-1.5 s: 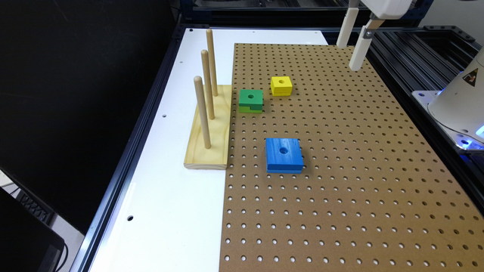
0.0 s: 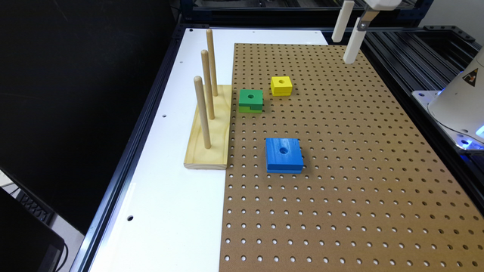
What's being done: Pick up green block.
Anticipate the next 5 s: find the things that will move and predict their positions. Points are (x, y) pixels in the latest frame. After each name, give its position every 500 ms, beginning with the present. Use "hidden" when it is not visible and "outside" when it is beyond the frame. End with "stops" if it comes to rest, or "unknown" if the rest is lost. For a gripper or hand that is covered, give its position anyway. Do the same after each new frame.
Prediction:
gripper: (340, 46) (336, 45) (317, 43) (300, 47) (294, 43) (281, 44) (272, 43) (268, 45) (265, 62) (265, 66) (263, 68)

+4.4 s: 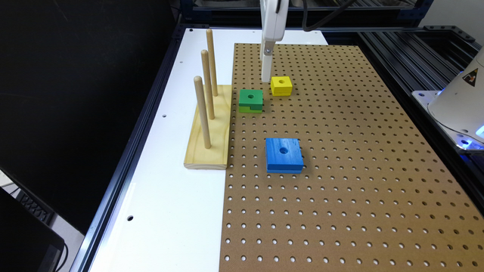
green block: (251, 100) (251, 100) (251, 100) (251, 100) (251, 100) (251, 100) (251, 100) (251, 100) (251, 100) (251, 89) (251, 80)
gripper: (265, 65) (263, 68) (261, 79) (255, 81) (252, 87) (253, 92) (252, 99) (251, 101) (251, 101) (251, 91) (251, 86)

